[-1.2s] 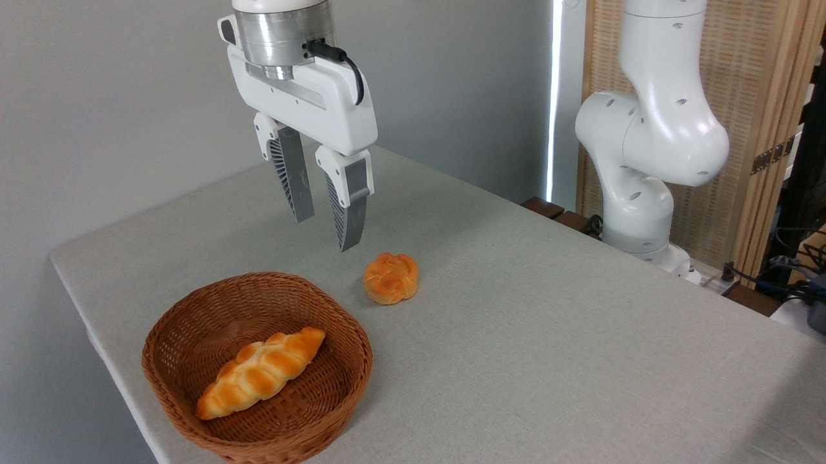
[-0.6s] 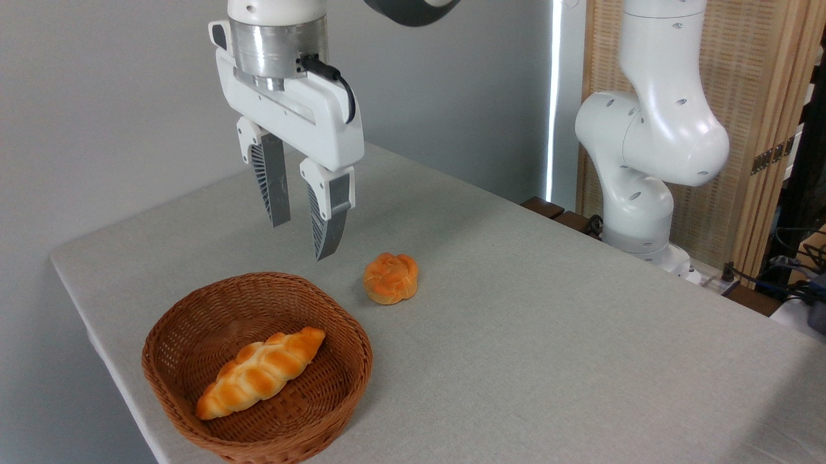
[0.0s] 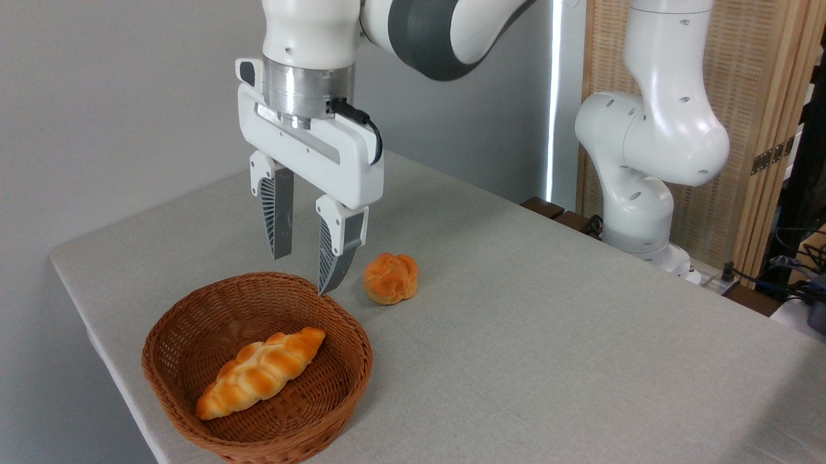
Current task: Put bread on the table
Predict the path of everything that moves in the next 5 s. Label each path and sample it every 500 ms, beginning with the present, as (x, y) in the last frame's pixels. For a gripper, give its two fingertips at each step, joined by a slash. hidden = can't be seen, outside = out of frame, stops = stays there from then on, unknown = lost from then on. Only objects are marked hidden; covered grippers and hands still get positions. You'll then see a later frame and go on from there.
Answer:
robot gripper: (281, 256)/(327, 293) (274, 274)/(319, 312) (261, 297)/(309, 335) (252, 314)/(300, 351) (249, 322)/(294, 359) (246, 330)/(289, 367) (249, 336)/(291, 373) (257, 341)/(297, 377) (261, 342)/(296, 376) (264, 343)/(292, 373) (267, 347)/(289, 370)

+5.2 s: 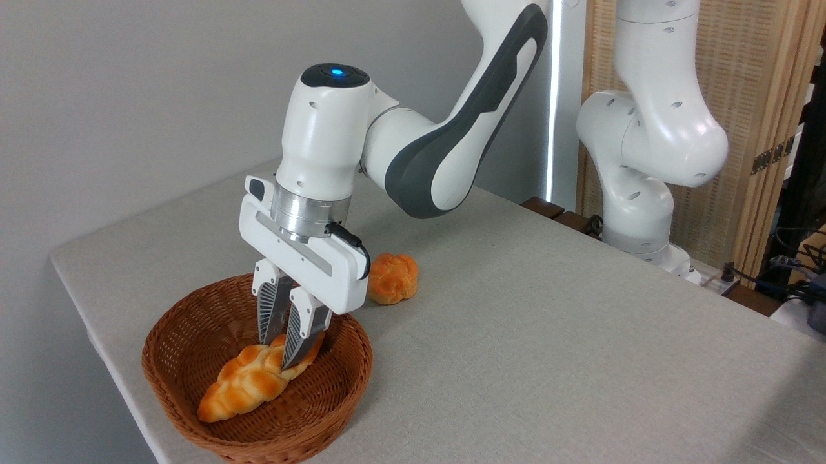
long braided bread: (259, 374) (248, 352) (251, 327) (310, 289) (374, 289) (425, 289) (427, 290) (436, 296) (447, 304) stops
robot gripper: (268, 348)/(288, 369) (258, 326)/(278, 345) (261, 299)/(282, 318) (320, 256)/(341, 276) (381, 262)/(398, 278) (430, 266)/(445, 280) (432, 268)/(447, 282) (431, 265)/(451, 285) (422, 255)/(452, 287) (374, 220)/(416, 253) (322, 208)/(364, 236)

